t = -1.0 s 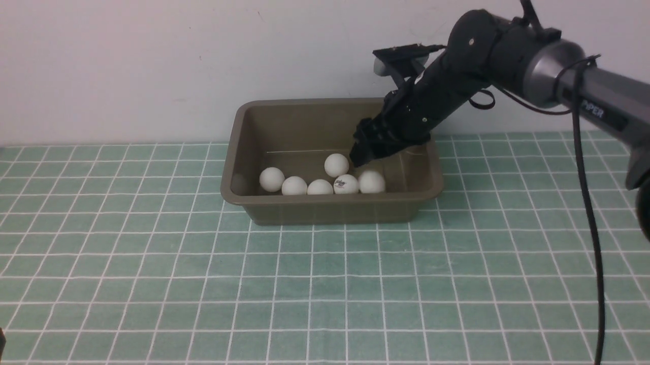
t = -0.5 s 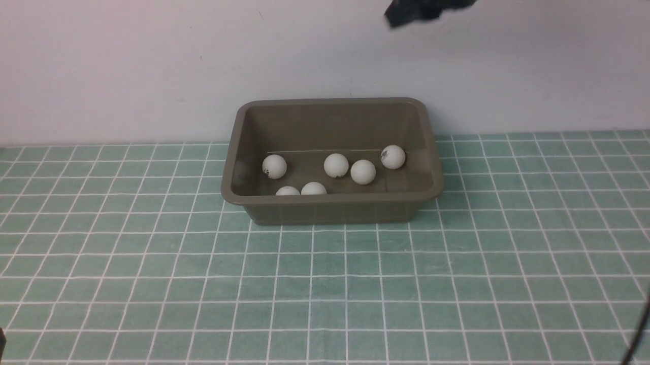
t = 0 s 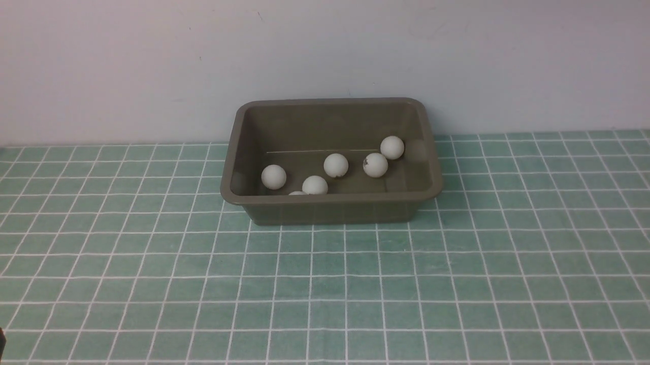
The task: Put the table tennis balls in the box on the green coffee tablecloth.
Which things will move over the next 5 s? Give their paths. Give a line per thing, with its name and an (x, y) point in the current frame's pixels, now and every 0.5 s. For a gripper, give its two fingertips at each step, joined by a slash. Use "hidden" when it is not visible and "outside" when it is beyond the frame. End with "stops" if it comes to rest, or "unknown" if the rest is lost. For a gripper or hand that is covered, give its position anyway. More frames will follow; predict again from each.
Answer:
white table tennis ball: (273, 176) (272, 190) (272, 191) (273, 182) stops
white table tennis ball: (375, 165) (371, 173) (360, 181) (351, 184) stops
robot's left gripper: outside outside outside outside outside outside outside outside outside (2, 355)/(2, 355) (4, 360)/(4, 360)

